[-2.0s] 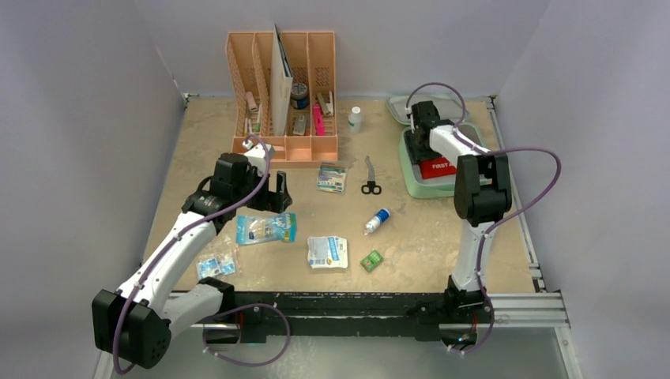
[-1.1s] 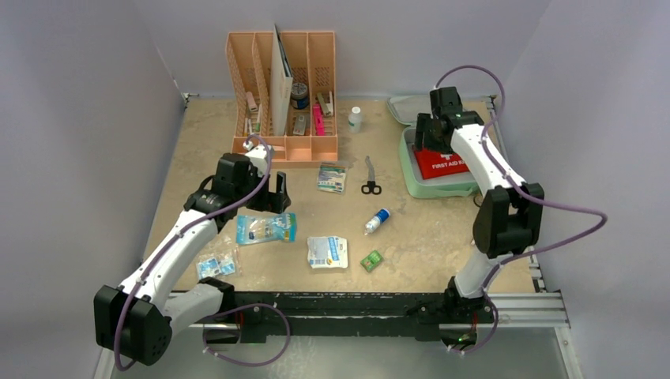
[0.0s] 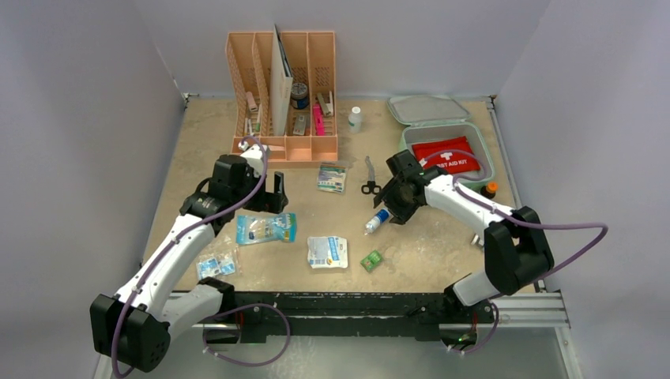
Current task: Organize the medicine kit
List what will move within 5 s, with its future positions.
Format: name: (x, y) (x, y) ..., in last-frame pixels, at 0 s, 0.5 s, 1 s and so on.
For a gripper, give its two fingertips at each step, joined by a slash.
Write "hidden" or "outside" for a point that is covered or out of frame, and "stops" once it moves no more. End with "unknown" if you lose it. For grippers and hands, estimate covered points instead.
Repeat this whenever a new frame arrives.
white and blue tube: (377, 220) (377, 220) (377, 219) (380, 213) (396, 186) (434, 163) (423, 157) (412, 153) (412, 154) (411, 156) hidden
robot's right gripper: (376, 207)/(390, 219) (374, 209)/(385, 220) (377, 212)/(383, 218) (378, 205)/(383, 211) (388, 187)/(393, 189) (433, 153)/(438, 154) (420, 146)/(426, 146) (407, 143)/(412, 144) (405, 137)/(416, 137) (410, 137)/(423, 140) (390, 176)/(404, 177)

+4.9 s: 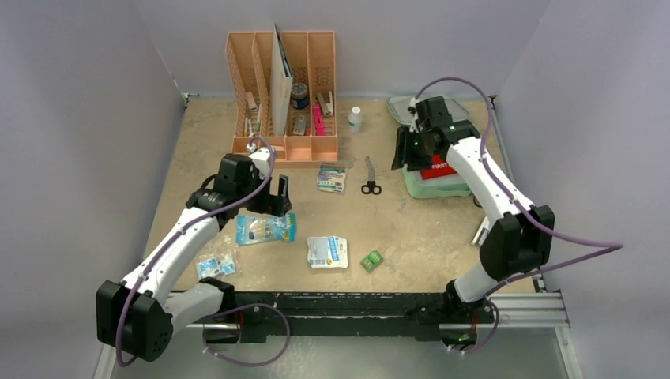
small green box: (372, 261) (372, 261) (372, 261) (372, 261) (372, 261) (372, 261) (372, 261) (371, 259) (368, 251) hidden (420, 157)
robot's left gripper: (263, 199)/(291, 206) (263, 198)/(291, 205) (262, 195)/(290, 203) (243, 192)/(275, 197) (236, 189)/(269, 193) stops
robot's right gripper: (394, 167)/(407, 168) (377, 223)/(390, 222) (362, 251)/(379, 241) (361, 256)/(381, 242) (362, 260)/(381, 246) (362, 265)/(380, 251) (361, 267)/(379, 252) (363, 266)/(377, 255) (360, 255)/(374, 247) (384, 184)/(401, 184) (412, 151)/(426, 160)

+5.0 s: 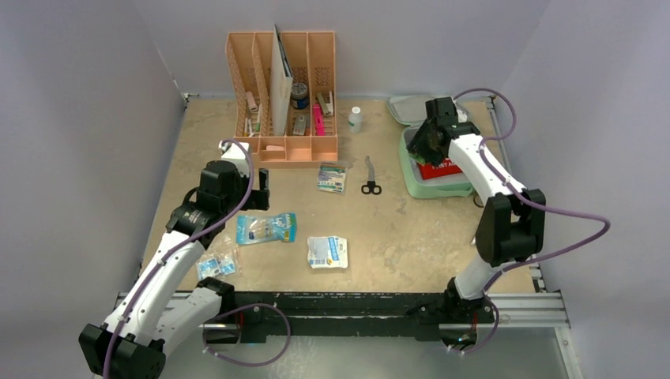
robot's right gripper: (413, 151)/(426, 160) (419, 147)/(426, 161) (414, 159)/(420, 174) (414, 154)/(423, 173) (421, 146)/(432, 161) (420, 156)/(429, 163) (421, 157)/(432, 161) (418, 162)/(426, 164) (419, 165)/(425, 166) (418, 153)/(428, 156) (384, 134)/(397, 133)

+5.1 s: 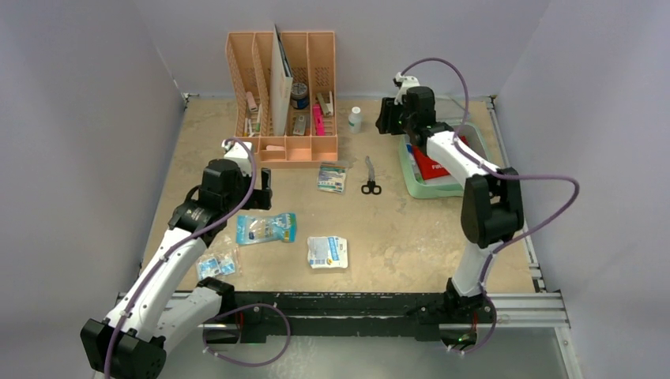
white medicine bottle: (355, 119) (355, 119) (354, 119) (365, 121) (386, 124) (407, 126) hidden hidden hidden hidden (459, 176)
robot's right gripper: (376, 123)/(389, 122) (356, 115)/(370, 112) (347, 111)/(358, 106) (349, 113)/(355, 110) (364, 98)/(371, 95) (410, 118)/(417, 114) (447, 154)/(453, 148) (444, 165)/(448, 159) (451, 172)/(454, 166) (450, 169)/(460, 157) (438, 176)/(452, 167)

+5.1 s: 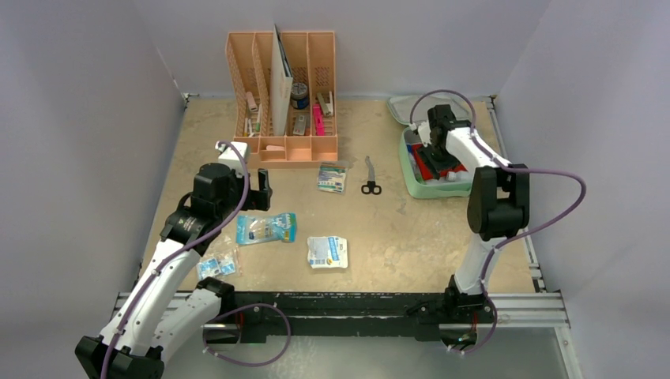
brown bottle with orange cap: hidden hidden hidden hidden (486, 194) (486, 194) (486, 194) (486, 194) (493, 196) (502, 185) (494, 164)
robot's right gripper: (439, 177)/(452, 169) (456, 179)/(466, 173) (458, 180)/(471, 173) (457, 158)/(474, 154) (489, 179)/(506, 179) (482, 188)/(498, 189) (483, 186)/(499, 186) (485, 187)/(497, 187) (491, 187)/(500, 187) (508, 183)/(517, 183) (500, 148)/(510, 149)

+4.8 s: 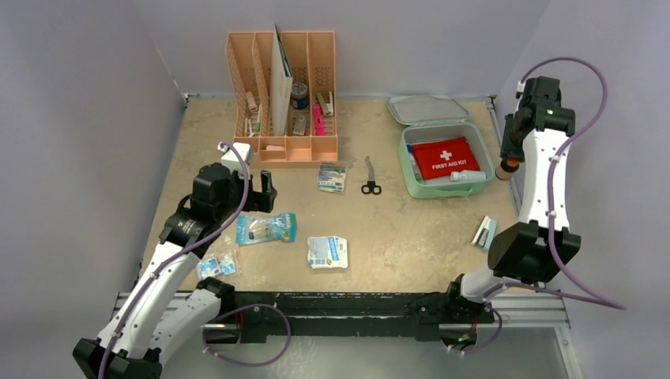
brown bottle with orange cap: (508, 166) (475, 161) (452, 164) (452, 168) (452, 170) (448, 175) (448, 181) stops
robot's right gripper: (509, 158)/(519, 159) (474, 150)/(483, 150) (448, 159)/(456, 157) (450, 164)/(458, 162) (449, 170)/(456, 167) (443, 174)/(452, 171) (435, 189)/(446, 186) (430, 184)/(439, 182) (434, 187)/(439, 186) (431, 181)/(437, 181) (418, 179)/(423, 180)

